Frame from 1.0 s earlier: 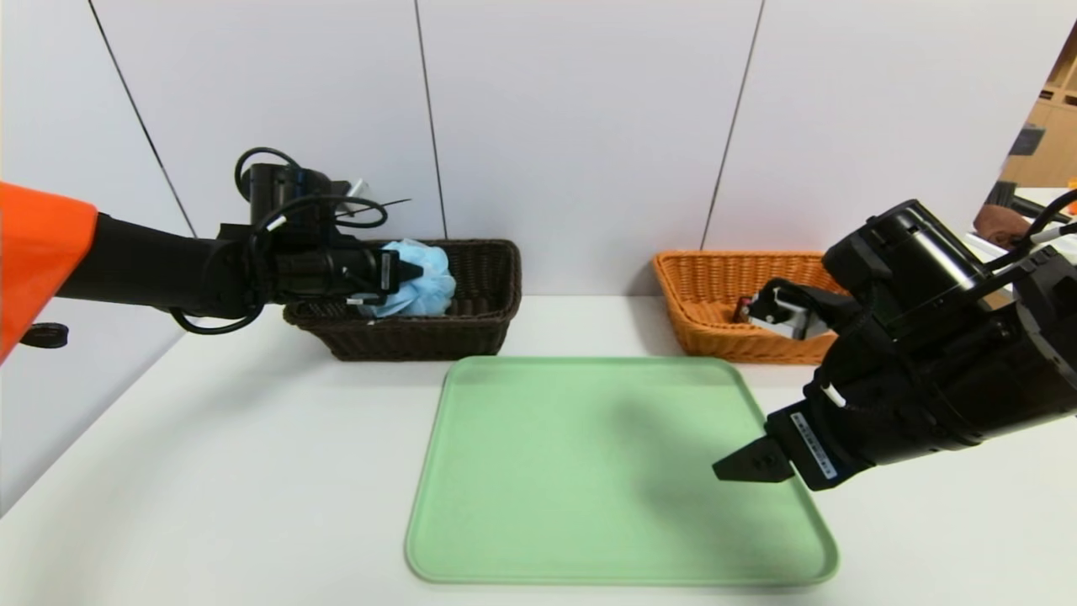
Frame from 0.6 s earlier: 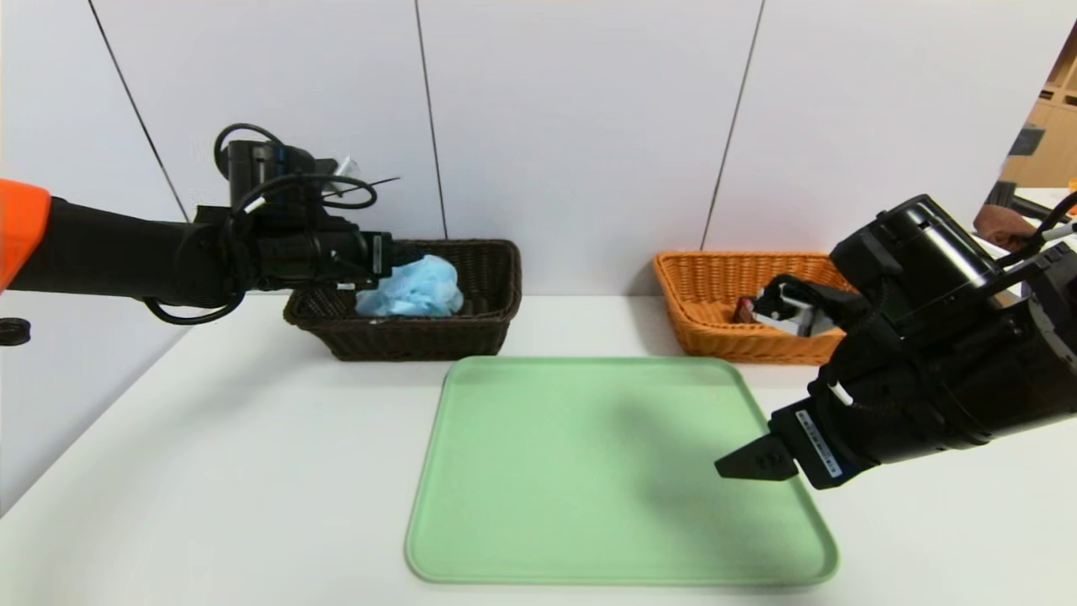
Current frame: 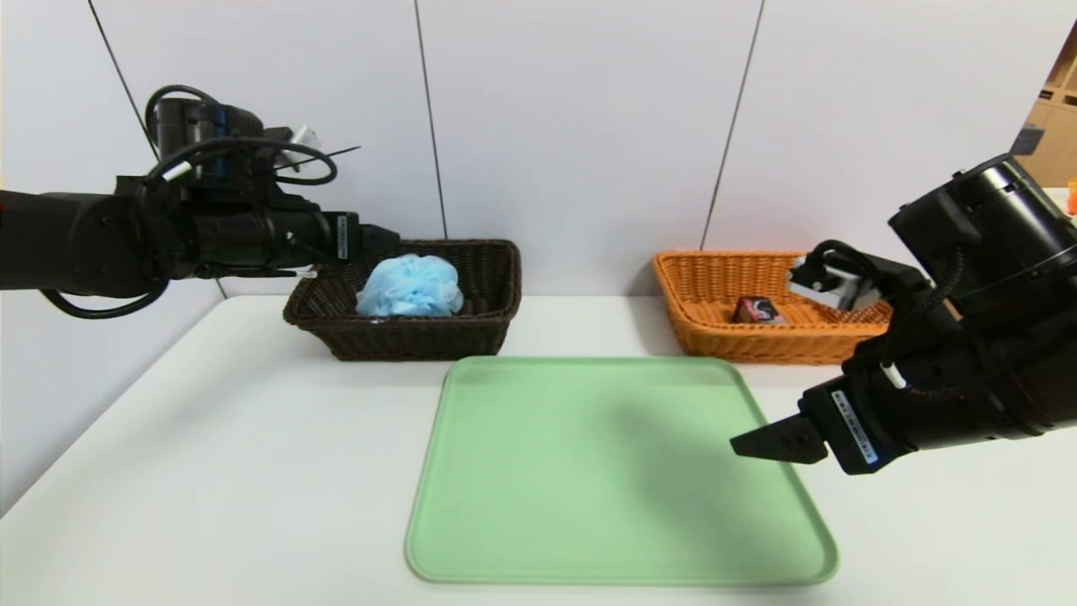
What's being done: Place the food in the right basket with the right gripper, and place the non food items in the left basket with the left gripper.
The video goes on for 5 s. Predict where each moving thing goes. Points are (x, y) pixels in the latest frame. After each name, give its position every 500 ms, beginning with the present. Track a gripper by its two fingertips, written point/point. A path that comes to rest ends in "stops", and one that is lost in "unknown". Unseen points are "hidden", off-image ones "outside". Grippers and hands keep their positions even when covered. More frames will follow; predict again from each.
robot's left gripper: (332, 237)/(395, 238) (275, 265)/(351, 267) (215, 368)/(298, 393) (169, 453)/(252, 503) (103, 499)/(193, 554) (6, 539)/(122, 579) outside outside outside outside outside
robot's right gripper: (746, 458)/(817, 418) (808, 410)/(884, 373) (906, 383)/(1002, 351) (1038, 419)/outside outside outside outside outside outside outside outside

